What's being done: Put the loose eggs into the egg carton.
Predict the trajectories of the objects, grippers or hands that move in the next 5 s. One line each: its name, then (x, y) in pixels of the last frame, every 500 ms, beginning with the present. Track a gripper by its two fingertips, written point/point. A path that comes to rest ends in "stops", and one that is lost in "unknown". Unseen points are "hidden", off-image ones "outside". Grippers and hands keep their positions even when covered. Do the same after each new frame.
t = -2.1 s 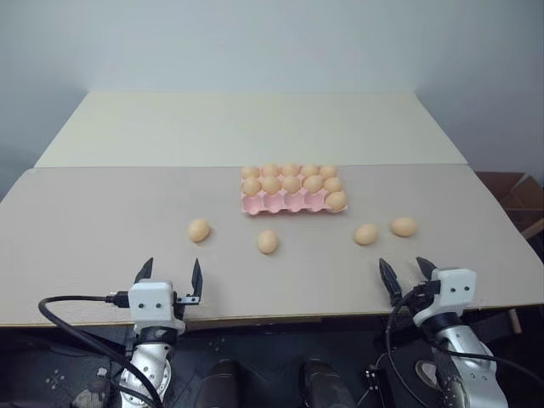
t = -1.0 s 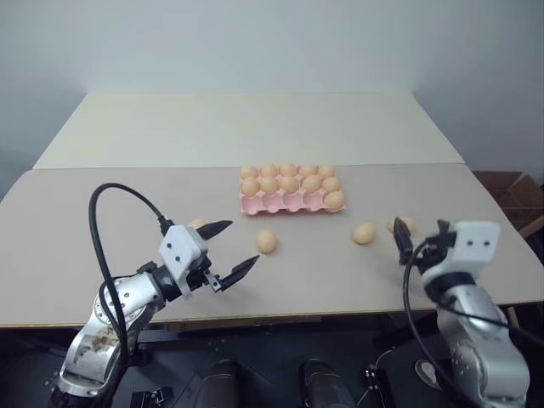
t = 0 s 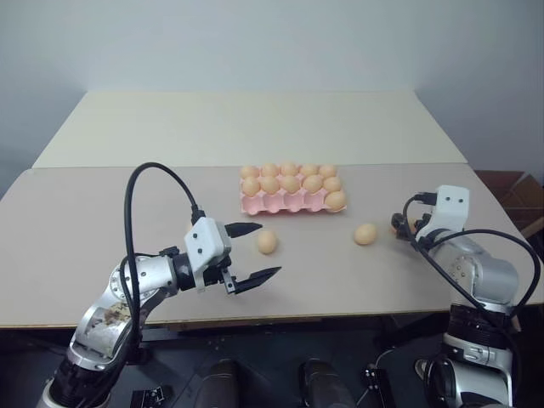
beige egg: (404, 227) (405, 222) (383, 214) (345, 206) (315, 200) stops
left gripper: (263, 225)/(281, 267) (259, 226)/(279, 266) (248, 225)/(271, 262) (234, 224)/(260, 256) (224, 224)/(252, 253) (229, 231)/(257, 260) (239, 239)/(267, 268) (253, 241)/(277, 275) (261, 243)/(283, 281) stops
right gripper: (394, 218)/(428, 216) (391, 220)/(418, 219) (369, 213)/(393, 211) (329, 203)/(356, 201) (302, 200)/(332, 196) (325, 220)/(361, 210) (341, 266)/(378, 257) (344, 271)/(381, 264) (349, 253)/(386, 251) (351, 232)/(386, 229) (348, 231)/(382, 229)

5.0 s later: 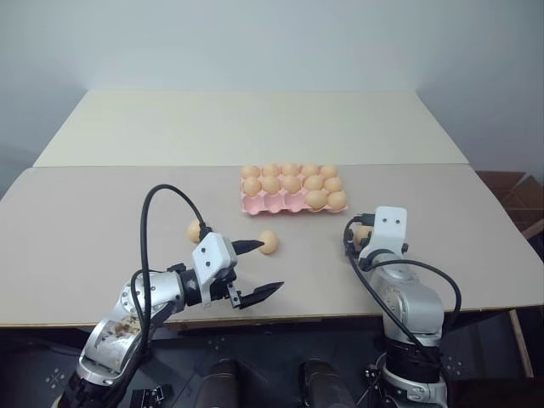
beige egg: (365, 235) (366, 234) (346, 208) (309, 187) (290, 194) (292, 202) (293, 202) (295, 201) stops
left gripper: (265, 243)/(285, 282) (263, 242)/(282, 280) (250, 241)/(272, 276) (235, 245)/(258, 276) (231, 245)/(255, 276) (231, 246)/(256, 277) (229, 245)/(255, 272) (221, 243)/(251, 265) (191, 238)/(227, 252) (168, 226)/(207, 237) (170, 220)/(210, 226)
right gripper: (348, 231)/(382, 229) (356, 232)/(377, 231) (334, 212)/(357, 207) (298, 194)/(320, 186) (281, 198)/(301, 190) (273, 192)/(304, 184) (291, 235)/(319, 214) (310, 281)/(332, 247) (310, 278)/(330, 243) (305, 273)/(324, 235) (298, 274)/(315, 234)

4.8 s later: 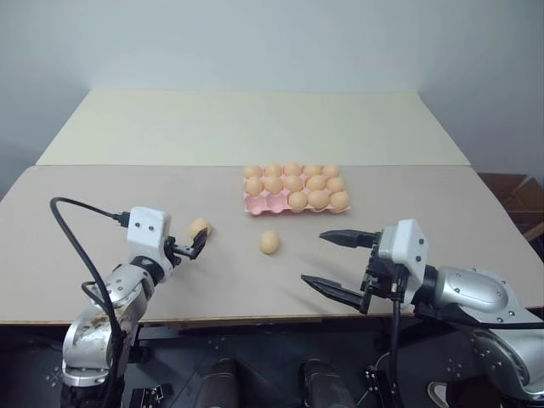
beige egg: (201, 229) (201, 229) (203, 222) (253, 192) (273, 189) (279, 198) stops
beige egg: (269, 241) (269, 241) (269, 241) (271, 241) (272, 241) (272, 241) (272, 241) (271, 241) (271, 241) (273, 241) (261, 222)
left gripper: (166, 221)/(207, 227) (176, 219)/(214, 225) (189, 217)/(211, 221) (241, 188)/(260, 194) (262, 187)/(280, 194) (251, 179)/(280, 191) (224, 206)/(257, 222) (237, 240)/(267, 260) (250, 242)/(277, 259) (260, 237)/(283, 249) (250, 219)/(272, 226)
right gripper: (301, 275)/(319, 235) (293, 273)/(309, 231) (295, 274)/(311, 233) (300, 264)/(320, 225) (301, 262)/(323, 223) (302, 265)/(323, 225) (311, 262)/(338, 231) (315, 290)/(340, 258) (316, 296)/(339, 264) (316, 296)/(340, 264) (313, 285)/(337, 251)

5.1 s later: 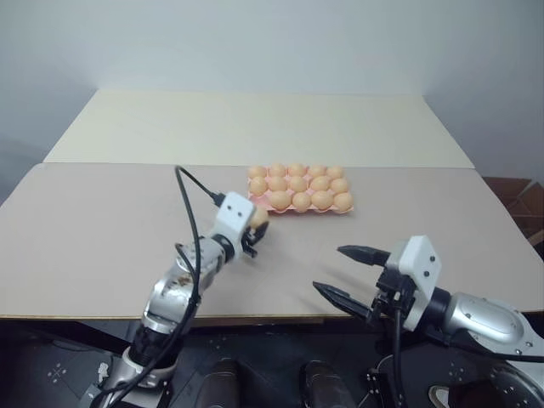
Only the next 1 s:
beige egg: (258, 218) (250, 190) (259, 201)
left gripper: (247, 214)/(269, 221) (239, 189)/(260, 196) (243, 189)/(271, 202)
right gripper: (313, 282)/(337, 248) (297, 269)/(321, 235) (297, 269)/(321, 235)

